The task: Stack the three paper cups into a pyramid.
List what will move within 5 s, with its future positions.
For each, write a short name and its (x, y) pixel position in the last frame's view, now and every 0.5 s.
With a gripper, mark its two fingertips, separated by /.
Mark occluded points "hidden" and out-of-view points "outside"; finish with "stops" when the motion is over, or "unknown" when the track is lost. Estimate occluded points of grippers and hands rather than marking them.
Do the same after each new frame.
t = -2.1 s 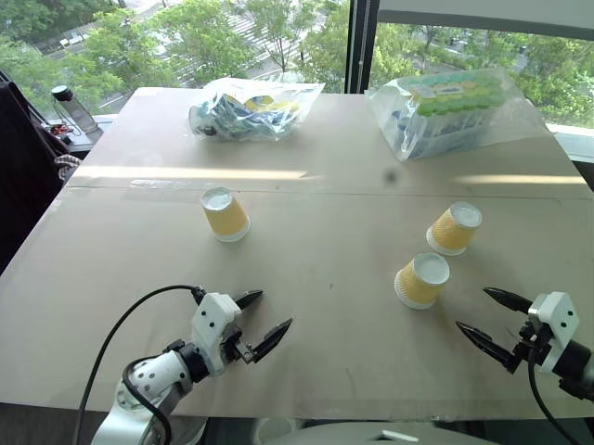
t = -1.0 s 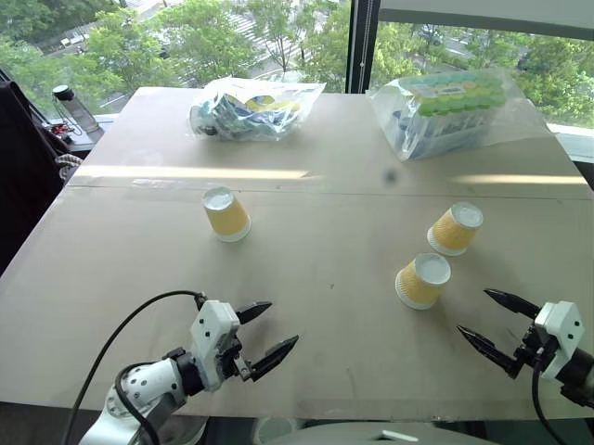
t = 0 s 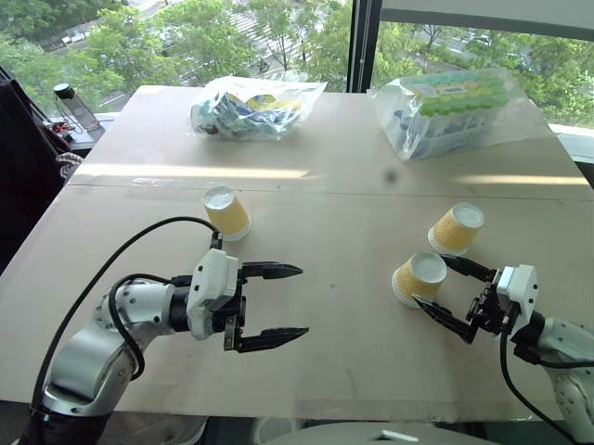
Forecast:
yellow paper cup: (419, 279) (410, 276) (330, 218) (327, 212) stops
yellow paper cup: (454, 229) (454, 229) (454, 229) (454, 229) (454, 229) (453, 228) (432, 219) (390, 211) (366, 217) stops
left gripper: (303, 271)/(309, 329) (300, 274)/(307, 329) (257, 242)/(285, 274) (252, 224)/(285, 251) (305, 233)/(329, 273) (321, 218)/(341, 261) (311, 218)/(334, 258) (287, 221)/(317, 252) (270, 225)/(304, 250) (268, 223)/(303, 248) (179, 211)/(227, 212)
right gripper: (439, 255)/(412, 295) (431, 255)/(410, 282) (343, 195)/(322, 217) (345, 193)/(319, 220) (460, 181)/(418, 205) (478, 203)/(437, 212) (454, 198)/(427, 205) (406, 188)/(381, 200) (379, 191)/(353, 209) (381, 190)/(348, 212) (418, 238)/(394, 272)

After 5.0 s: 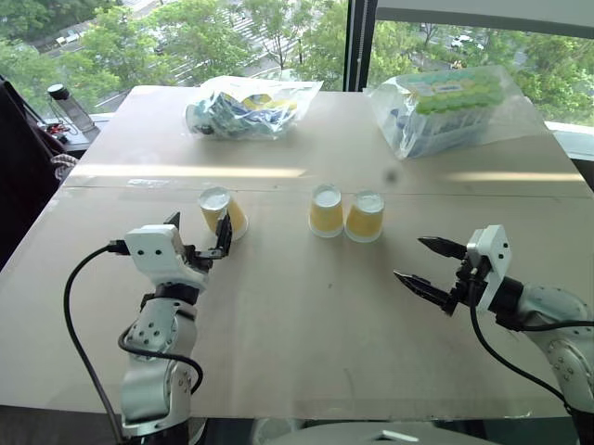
yellow paper cup: (225, 215) (225, 212) (228, 209) (228, 209) (228, 209) (232, 202) (274, 168) (354, 154) (350, 172) (351, 176) (353, 177)
left gripper: (179, 211)/(227, 212) (183, 201)/(230, 203) (188, 196)/(232, 199) (194, 189)/(240, 198) (199, 192)/(241, 199) (209, 187)/(243, 190) (255, 150)/(288, 156) (340, 124)/(371, 150) (338, 142)/(366, 167) (339, 147)/(367, 171) (343, 136)/(370, 165)
right gripper: (418, 238)/(394, 272) (399, 222)/(377, 265) (394, 217)/(371, 263) (394, 211)/(370, 256) (394, 207)/(368, 251) (398, 207)/(371, 250) (417, 207)/(388, 248) (443, 210)/(409, 249) (446, 212)/(411, 250) (448, 214)/(412, 250) (450, 216)/(413, 251)

